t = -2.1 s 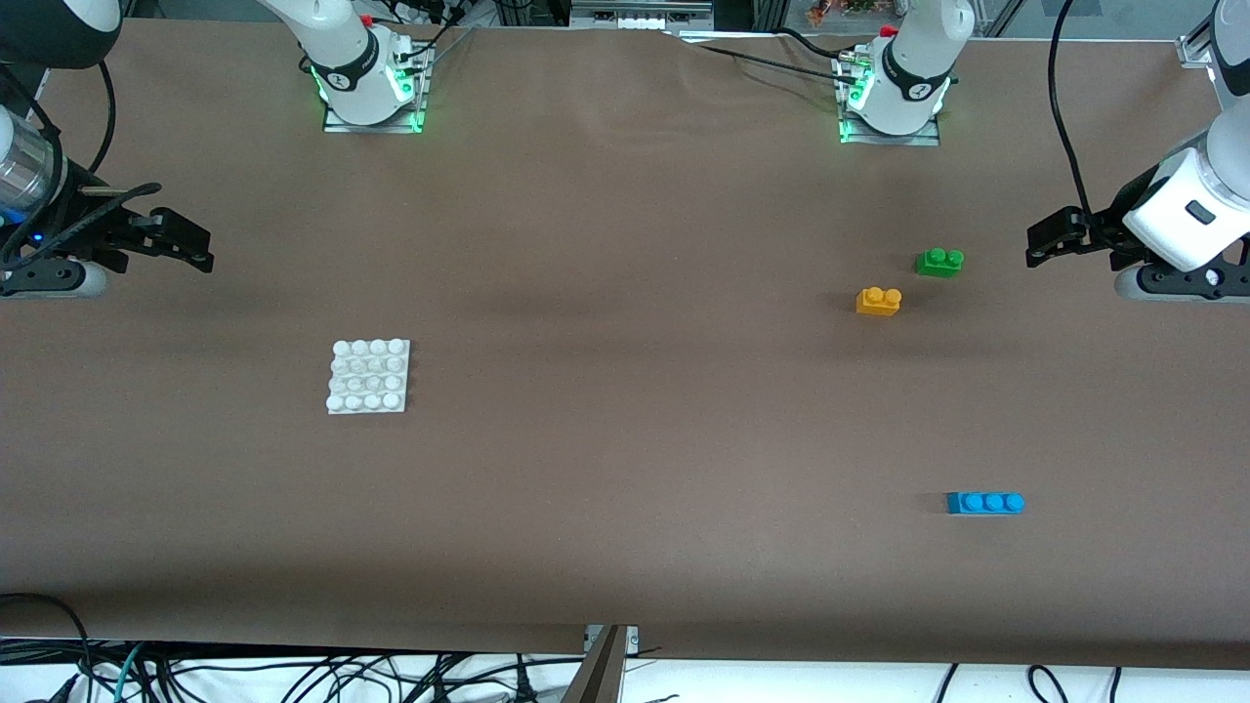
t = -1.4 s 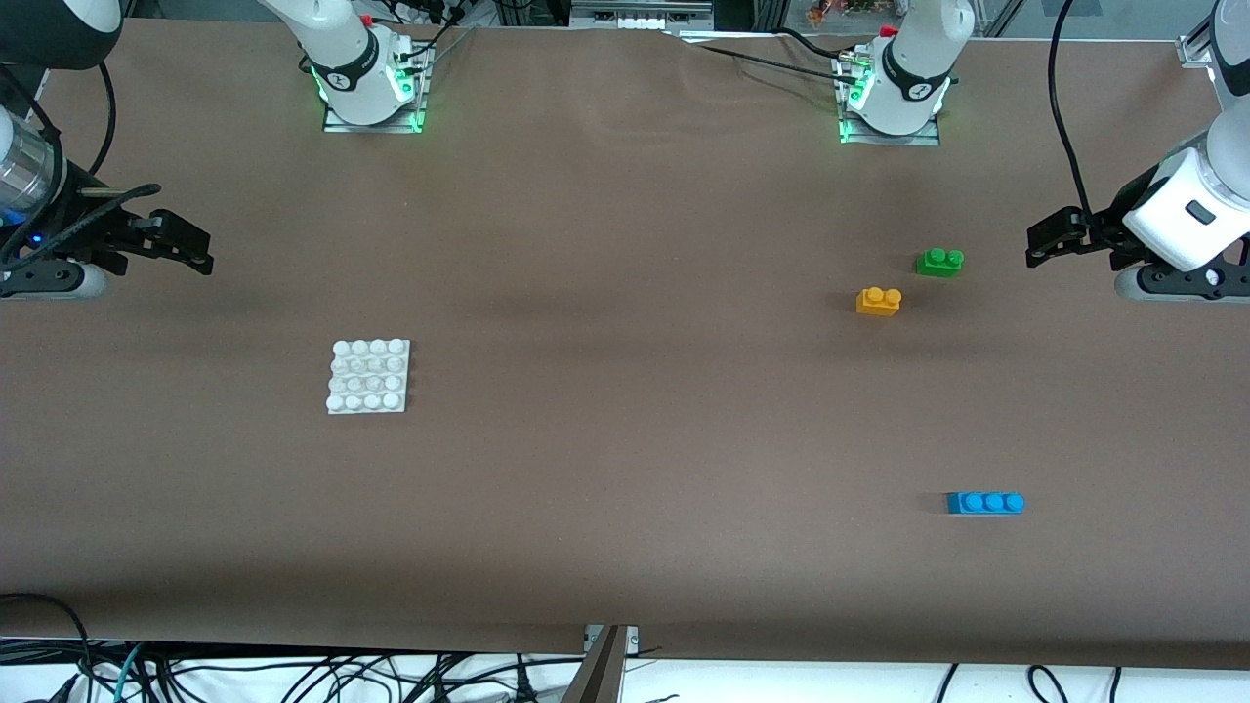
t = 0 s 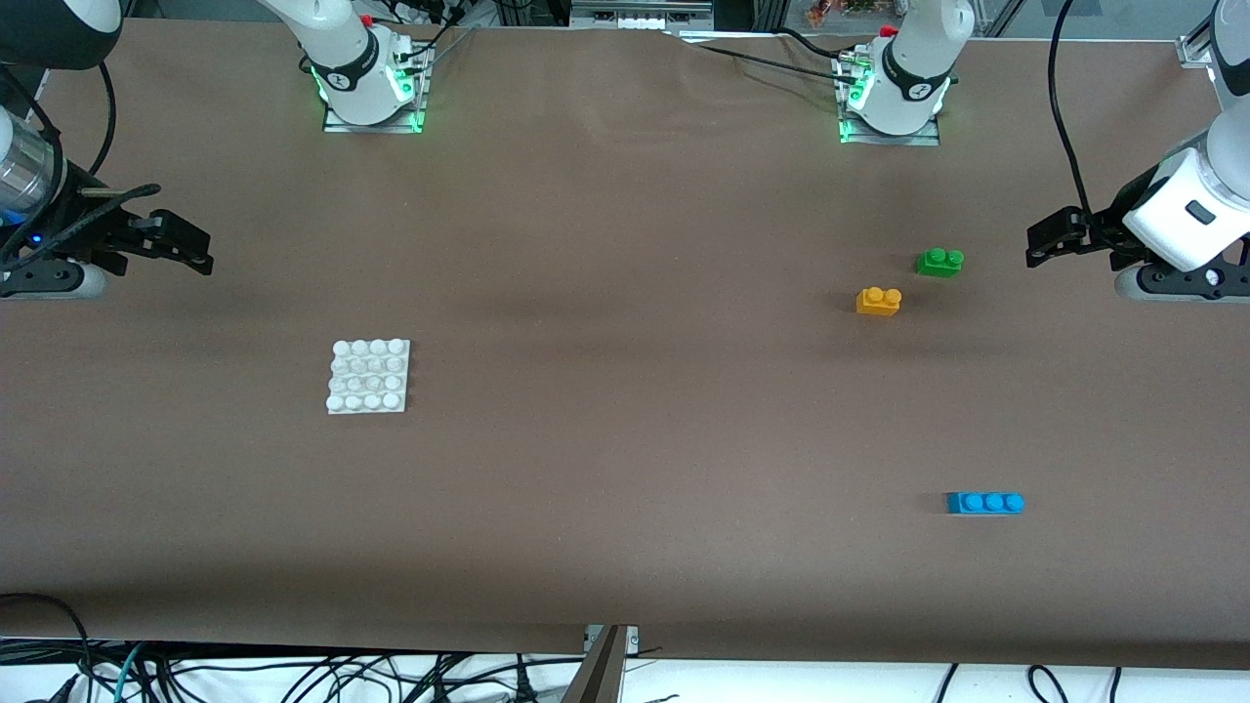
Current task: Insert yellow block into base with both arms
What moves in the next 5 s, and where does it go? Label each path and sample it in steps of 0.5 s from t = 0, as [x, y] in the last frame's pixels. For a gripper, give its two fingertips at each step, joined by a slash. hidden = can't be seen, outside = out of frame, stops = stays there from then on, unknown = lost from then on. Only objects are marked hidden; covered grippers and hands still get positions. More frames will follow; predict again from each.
robot's right gripper: [127, 268]/[205, 267] [127, 268]/[205, 267] [126, 268]/[204, 267] [126, 268]/[204, 267] [124, 267]/[202, 268] [122, 267]/[200, 268] [178, 316]/[248, 316] [252, 363]/[310, 363] [293, 391]/[344, 394] [306, 392]/[355, 396] [312, 383]/[358, 387]

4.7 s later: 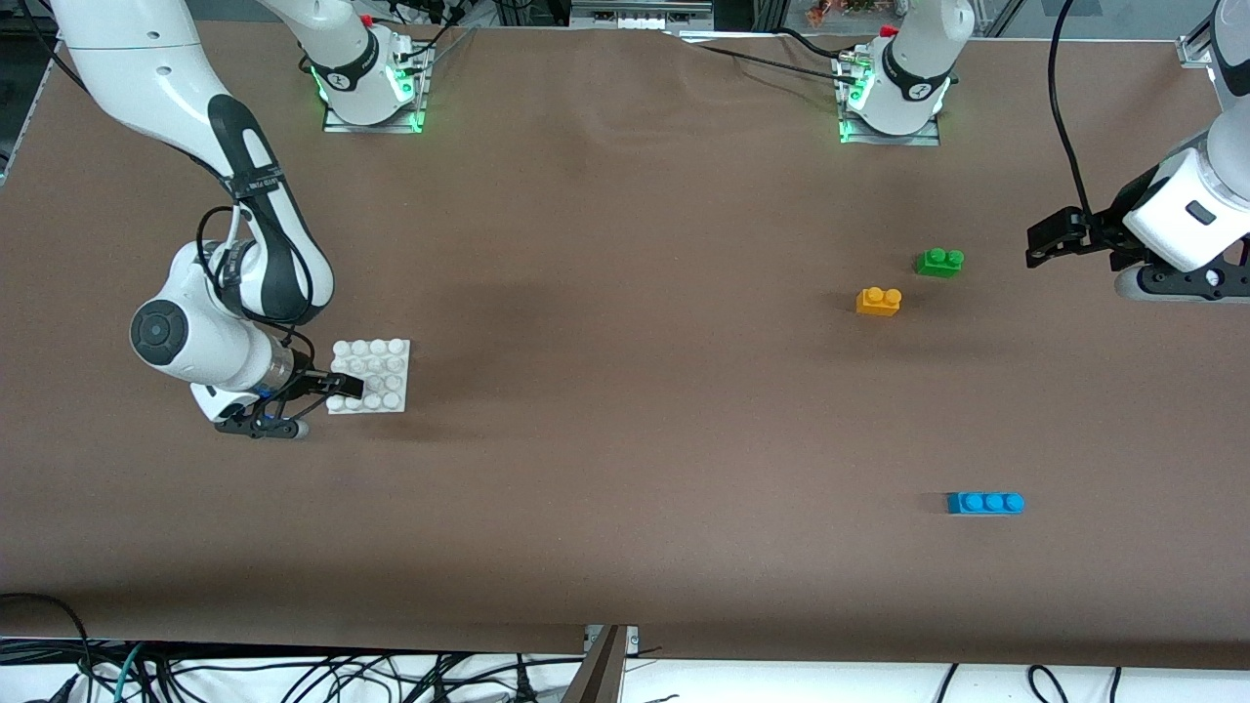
white studded base: [369, 375] [369, 375] [369, 375] [369, 375] [371, 376] [376, 378] [416, 378] [464, 377] [519, 378] [577, 374] [612, 365]
robot's right gripper: [309, 388]/[356, 393] [312, 381]/[358, 385] [315, 379]/[359, 383] [320, 382]/[360, 386] [328, 384]/[360, 387] [337, 389]/[368, 390] [374, 390]/[405, 391] [419, 387]/[451, 389] [479, 389]/[511, 390] [542, 384]/[573, 387] [590, 375]/[622, 378]

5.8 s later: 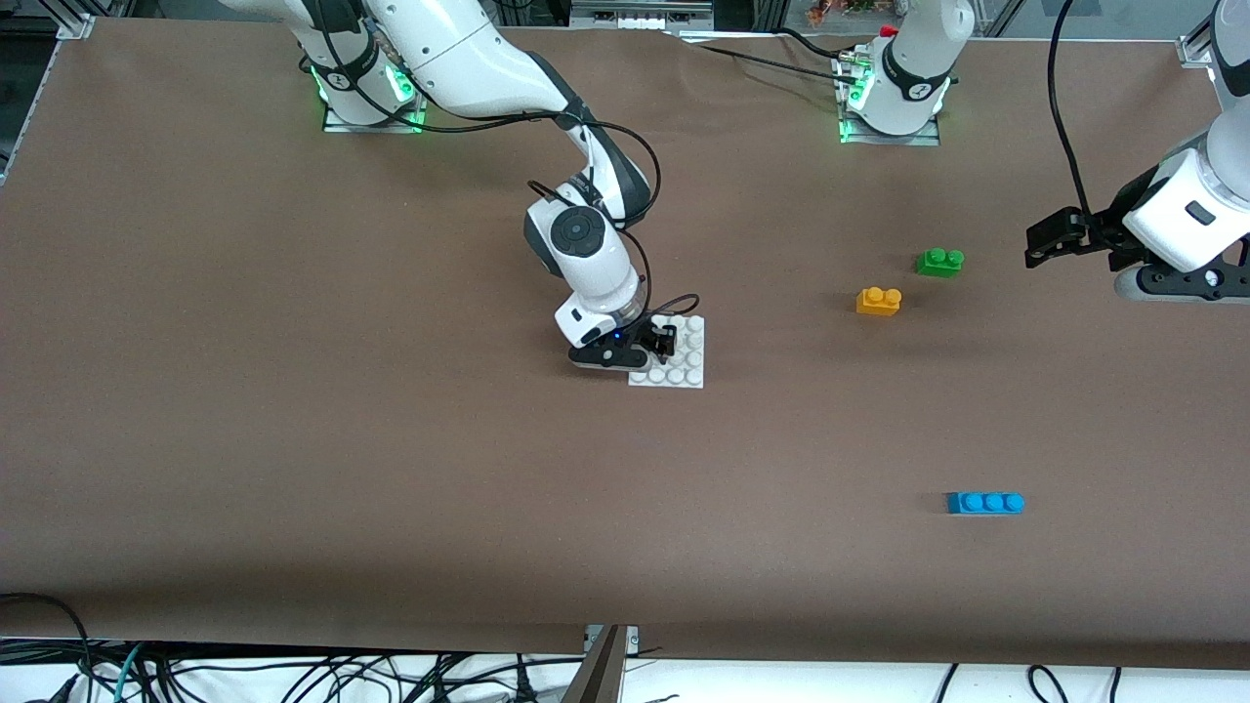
robot's left gripper: [1030, 260]/[1107, 262] [1030, 260]/[1107, 262] [1030, 260]/[1107, 262] [1028, 260]/[1105, 262] [995, 261]/[1066, 266] [949, 263]/[1015, 271] [914, 271]/[976, 280] [874, 288]/[928, 297] [854, 299]/[903, 309] stops
robot's right gripper: [630, 356]/[661, 359] [620, 359]/[661, 364] [545, 364]/[598, 374] [377, 338]/[438, 343] [236, 287]/[304, 289] [162, 254]/[238, 252] [144, 247]/[223, 245] [123, 244]/[205, 244] stops

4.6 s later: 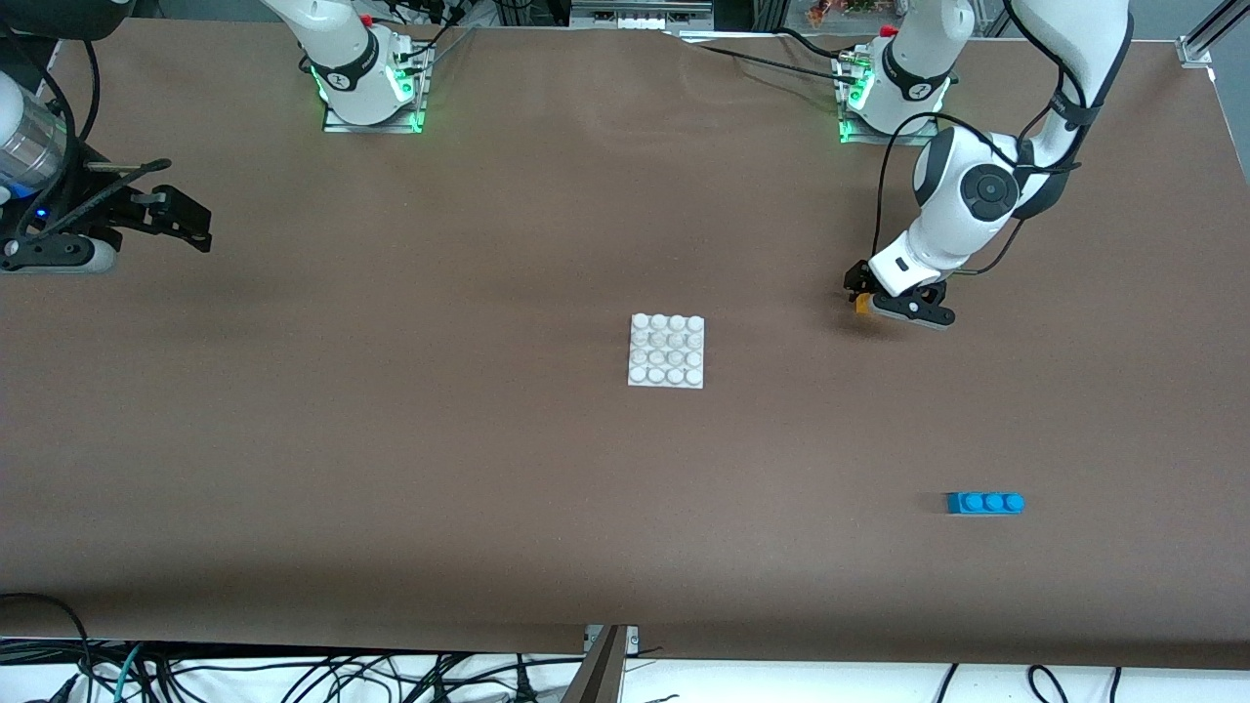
yellow block: [879, 301] [878, 300] [878, 299] [878, 299] [896, 298] [877, 299] [801, 303] hidden hidden [672, 342] [671, 340]
robot's left gripper: [853, 297]/[902, 310] [854, 296]/[903, 309] [859, 295]/[897, 305] [864, 294]/[896, 302] [884, 290]/[918, 299] [887, 293]/[927, 305] [754, 297]/[792, 306] [672, 313]/[707, 324] [648, 325]/[681, 334] stops

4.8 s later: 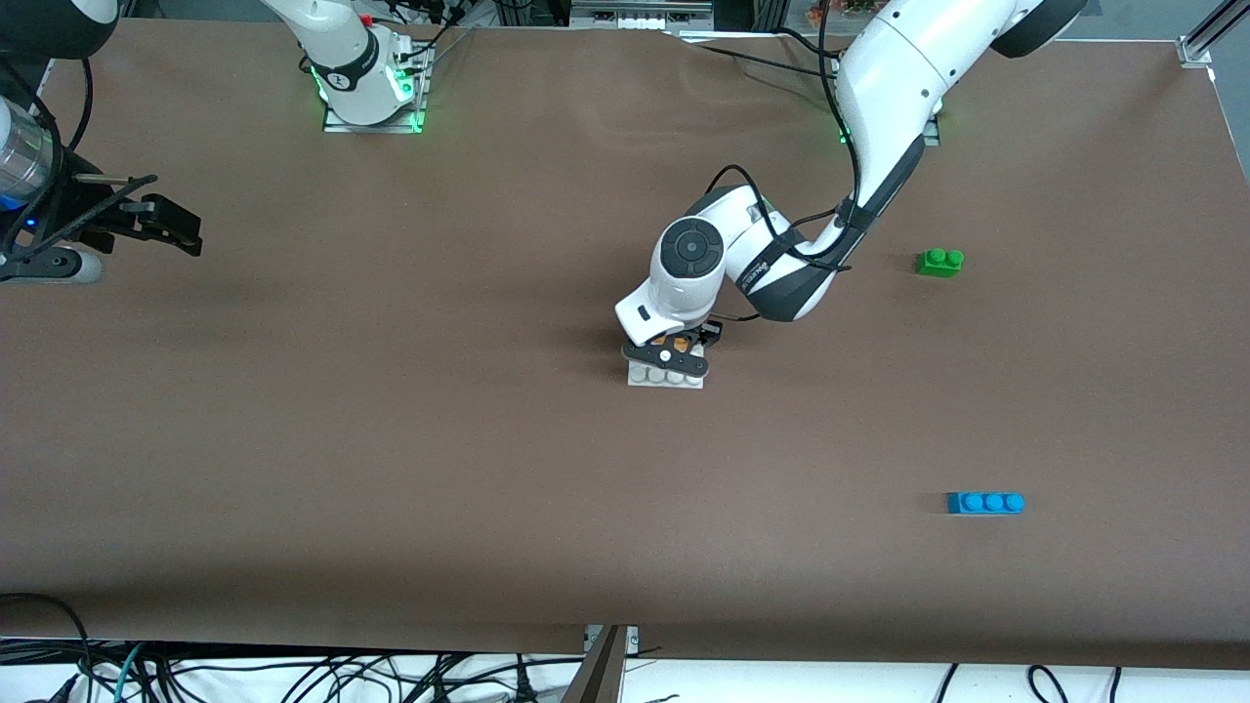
robot's left gripper: [654, 332]/[687, 341] [651, 330]/[684, 339] [650, 329]/[683, 338] [650, 330]/[683, 338] [653, 323]/[705, 334] [692, 305]/[753, 312] [826, 318]/[896, 333] [925, 326]/[1003, 341] [999, 314]/[1077, 322] [993, 275]/[1069, 285] [998, 284]/[1074, 295]

